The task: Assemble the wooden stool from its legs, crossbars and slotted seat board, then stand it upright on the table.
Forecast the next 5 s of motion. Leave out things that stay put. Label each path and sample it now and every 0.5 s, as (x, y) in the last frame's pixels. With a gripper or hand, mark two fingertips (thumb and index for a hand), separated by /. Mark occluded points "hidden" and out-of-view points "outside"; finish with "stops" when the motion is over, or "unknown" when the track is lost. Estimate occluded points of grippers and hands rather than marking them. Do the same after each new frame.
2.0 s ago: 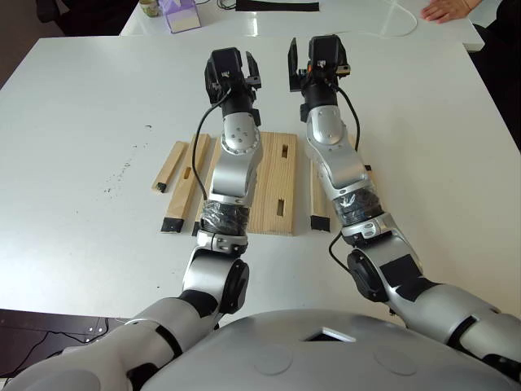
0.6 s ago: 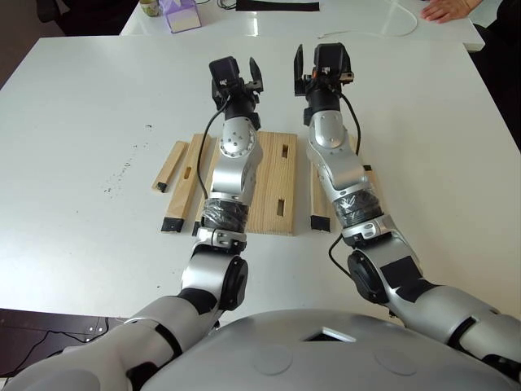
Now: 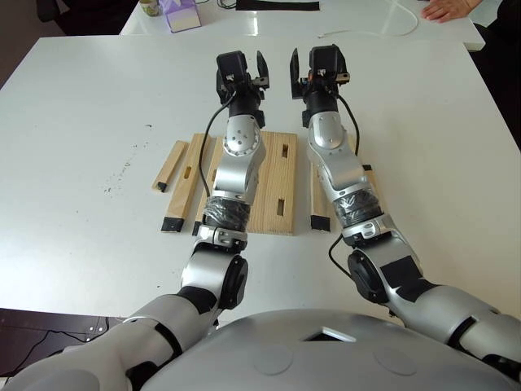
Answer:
left gripper: (221, 61)/(259, 51) (221, 60)/(259, 49) (217, 59)/(257, 49) (189, 68)/(228, 61) (142, 146)/(170, 149) (147, 166)/(169, 173) (155, 178)/(169, 184) (183, 100)/(197, 103) (217, 0)/(232, 0) (238, 33)/(253, 38) (260, 65)/(274, 75)
right gripper: (296, 48)/(339, 46) (295, 52)/(338, 51) (299, 50)/(342, 49) (314, 42)/(357, 44) (337, 67)/(376, 71) (345, 74)/(382, 79) (347, 80)/(383, 84) (347, 45)/(380, 48) (345, 0)/(376, 0) (342, 4)/(360, 1) (339, 8)/(345, 3)
hand on the left: (430, 2)/(422, 11) (430, 2)/(421, 11) (467, 2)/(470, 10) (458, 10)/(462, 18) (474, 48)/(473, 57) outside (474, 53)/(472, 59) outside outside outside outside

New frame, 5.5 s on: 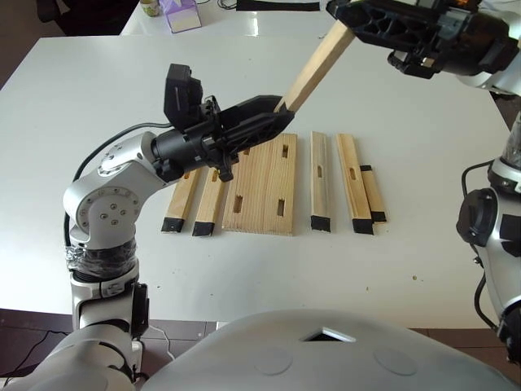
short wooden crossbar: (316, 67) (340, 102) (363, 138) (367, 155) (367, 154) (368, 155) (370, 158) (371, 157) (371, 157) (370, 157) (364, 157)
left gripper: (282, 98)/(295, 113) (265, 84)/(281, 91) (248, 71)/(268, 69) (240, 67)/(261, 62) (245, 72)/(267, 68) (247, 74)/(268, 70) (245, 73)/(267, 69) (237, 71)/(258, 66) (235, 70)/(257, 65) (238, 71)/(261, 66) (239, 72)/(262, 67)
right gripper: (335, 12)/(329, 4) (347, 71)/(343, 60) (359, 130)/(357, 117) (358, 156)/(357, 142) (359, 153)/(359, 140) (357, 156)/(358, 143) (353, 165)/(356, 149) (353, 156)/(359, 135) (368, 113)/(378, 89) (347, 92)/(365, 74) (346, 74)/(366, 57)
hand on the left: outside outside (506, 45)/(499, 61) (510, 44)/(502, 59) (492, 56)/(487, 67) (485, 59)/(479, 69) (484, 57)/(478, 67) (484, 53)/(478, 65) (485, 56)/(480, 66) (482, 57)/(478, 67) (480, 56)/(476, 66)
hand on the right: outside outside (507, 55)/(502, 64) (510, 53)/(505, 62) (489, 65)/(491, 76) (480, 68)/(483, 79) (477, 65)/(480, 76) (478, 61)/(480, 72) (480, 64)/(483, 75) stops

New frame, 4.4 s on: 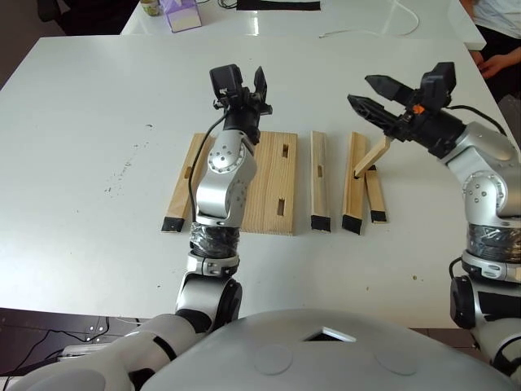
short wooden crossbar: (371, 157) (365, 157) (363, 156) (363, 156) (363, 156) (359, 155) (367, 110) (385, 22) (392, 4) (397, 20) (381, 27)
slotted wooden leg: (353, 182) (353, 182) (353, 182) (353, 182) (353, 182) (348, 180) (345, 138) (351, 51) (344, 39) (323, 64) (310, 71)
left gripper: (238, 71)/(260, 66) (239, 71)/(262, 67) (214, 60)/(237, 53) (155, 49)/(175, 31) (165, 59)/(186, 44) (170, 76)/(191, 63) (164, 79)/(183, 65) (195, 34)/(213, 26) (265, 0)/(279, 0) (291, 11)/(295, 0) (291, 16)/(293, 1)
right gripper: (348, 96)/(365, 77) (346, 78)/(366, 61) (301, 195)/(315, 171) (353, 200)/(373, 191) (335, 195)/(361, 184) (340, 197)/(363, 187) (343, 163)/(365, 154) (349, 81)/(371, 77) (341, 76)/(361, 68) (326, 111)/(345, 94) (323, 125)/(339, 103)
hand on the right: (479, 67)/(483, 77) (477, 65)/(480, 76) (483, 69)/(487, 80) (475, 66)/(479, 77) (476, 67)/(480, 77) (477, 67)/(481, 79) (477, 68)/(482, 80) outside (516, 60)/(515, 74) (515, 61)/(514, 75) (511, 59)/(511, 71)

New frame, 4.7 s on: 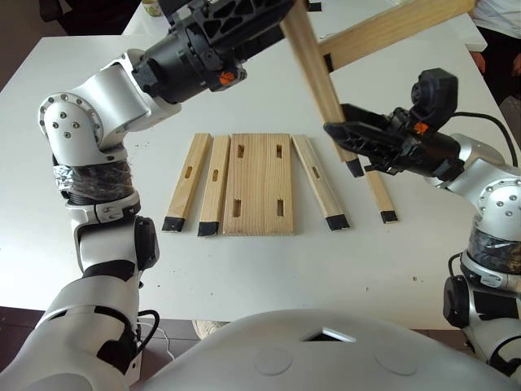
short wooden crossbar: (397, 29) (370, 26) (343, 23) (292, 65) (256, 147) (251, 168) (257, 174) (257, 173) (255, 176) (267, 176) (270, 179)
slotted wooden seat board: (260, 185) (260, 185) (260, 185) (260, 185) (260, 185) (260, 185) (260, 185) (260, 185) (260, 185) (267, 181) (270, 180)
slotted wooden leg: (316, 73) (306, 70) (297, 66) (240, 86) (195, 148) (195, 163) (200, 168) (200, 166) (198, 168) (209, 164) (215, 169)
left gripper: (298, 18)/(296, 0) (286, 15)/(291, 2) (275, 12)/(285, 4) (236, 59)/(246, 69) (207, 127)/(210, 154) (210, 145)/(209, 171) (217, 150)/(214, 176) (217, 149)/(214, 174) (215, 152)/(212, 177) (229, 151)/(224, 176) (233, 157)/(229, 182)
right gripper: (323, 125)/(340, 104) (322, 124)/(338, 103) (321, 123)/(336, 101) (377, 110)/(396, 101) (447, 85)/(474, 92) (443, 92)/(469, 99) (441, 95)/(467, 102) (439, 98)/(464, 106) (436, 104)/(460, 112) (429, 107)/(453, 115) (411, 118)/(435, 124)
hand on the right: (514, 62)/(513, 75) (509, 58)/(509, 69) (503, 54)/(505, 63) (483, 72)/(487, 81) stops

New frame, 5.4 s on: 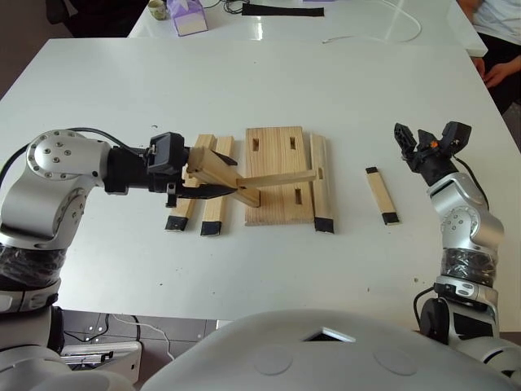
slotted wooden leg: (190, 182) (188, 182) (186, 183) (182, 171) (176, 141) (203, 35) (285, 28) (303, 47) (311, 57) (313, 57) (362, 60)
left gripper: (239, 165)/(238, 190) (213, 172)/(221, 191) (188, 179)/(205, 192) (170, 177)/(191, 185) (161, 161)/(180, 167) (199, 39)/(218, 40) (254, 45)/(270, 80) (259, 76)/(273, 116) (259, 90)/(272, 128) (264, 86)/(276, 125) (205, 70)/(226, 99)
right gripper: (396, 123)/(419, 129) (404, 132)/(426, 140) (412, 141)/(434, 151) (420, 143)/(444, 155) (429, 138)/(459, 148) (380, 34)/(412, 36) (385, 0)/(408, 0) (384, 0)/(401, 0) (375, 0)/(387, 0) (373, 0)/(384, 0) (372, 27)/(378, 9)
hand on the right: (484, 78)/(487, 87) (483, 77)/(486, 85) (482, 75)/(485, 83) (481, 74)/(485, 82) (482, 74)/(485, 83) (489, 67)/(491, 77) (483, 71)/(486, 79) stops

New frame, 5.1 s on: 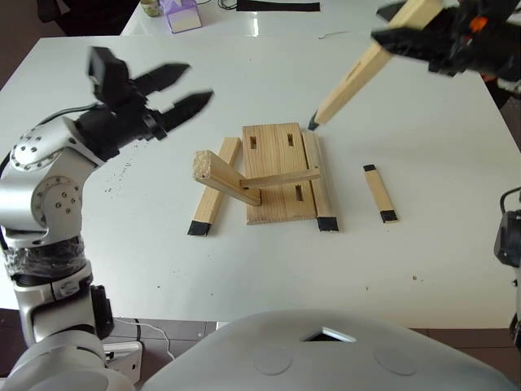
short wooden crossbar: (280, 178) (280, 178) (278, 180) (273, 173) (261, 170) (261, 170) (265, 172) (259, 166) (265, 154) (260, 156) (254, 158)
slotted wooden leg: (374, 60) (345, 143) (344, 148) (339, 146) (319, 151) (316, 157) (315, 160) (310, 156) (312, 147) (311, 146) (304, 146)
slotted wooden seat board: (278, 173) (278, 173) (278, 173) (275, 169) (265, 167) (265, 165) (269, 169) (265, 165) (270, 156) (262, 159) (261, 160)
slotted wooden leg: (226, 178) (226, 178) (225, 178) (220, 171) (207, 166) (208, 168) (212, 167) (206, 159) (211, 143) (207, 149) (203, 149)
left gripper: (190, 66)/(213, 93) (141, 94)/(164, 76) (139, 89)/(164, 71) (137, 107)/(160, 89) (154, 116)/(182, 101) (157, 125)/(186, 112) (156, 123)/(187, 109) (167, 116)/(194, 102) (265, 67)/(289, 71) (269, 130)/(275, 131) (263, 129)/(268, 128)
right gripper: (371, 34)/(377, 11) (338, 137)/(339, 113) (338, 144)/(336, 120) (332, 142)/(331, 118) (306, 156)/(304, 129) (304, 166)/(301, 139) (300, 169)/(301, 143) (292, 161)/(295, 136) (296, 151)/(300, 126) (297, 154)/(296, 129) (289, 155)/(288, 130)

